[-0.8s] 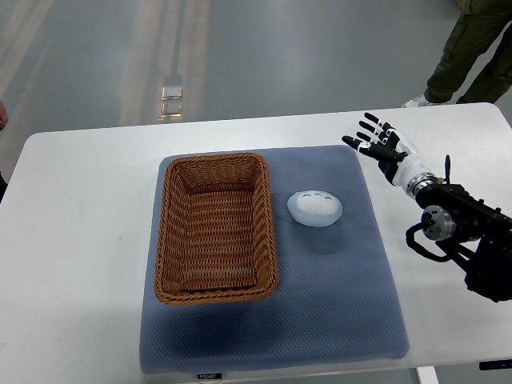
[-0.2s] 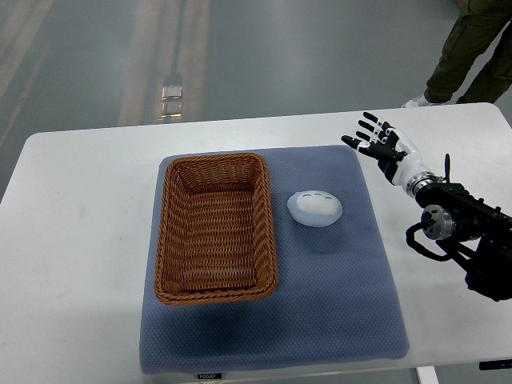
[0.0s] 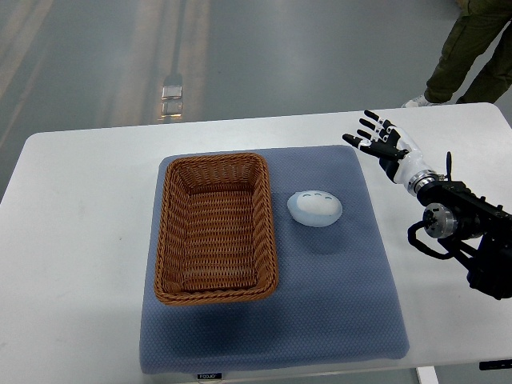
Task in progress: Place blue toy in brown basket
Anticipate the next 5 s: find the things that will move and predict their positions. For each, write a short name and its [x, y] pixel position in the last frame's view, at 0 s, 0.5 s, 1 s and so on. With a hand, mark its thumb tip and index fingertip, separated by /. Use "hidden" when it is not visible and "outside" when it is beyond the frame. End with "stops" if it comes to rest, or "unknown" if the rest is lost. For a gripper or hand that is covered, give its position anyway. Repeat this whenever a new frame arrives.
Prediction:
light blue plush toy: [314, 209] [314, 209] [314, 209] [314, 209] [314, 209] [310, 206] [285, 192] [260, 178] [237, 171] [220, 194] [212, 201]
black and white five-fingered robot hand: [344, 137]/[358, 131] [337, 138]/[350, 129] [325, 146]/[340, 135] [329, 171]/[324, 151] [333, 196]/[307, 167] [330, 213]/[289, 177] [297, 201]/[265, 168] [265, 188]/[240, 159] [238, 177]/[217, 148] [237, 176]/[204, 130] [284, 151]/[279, 119]

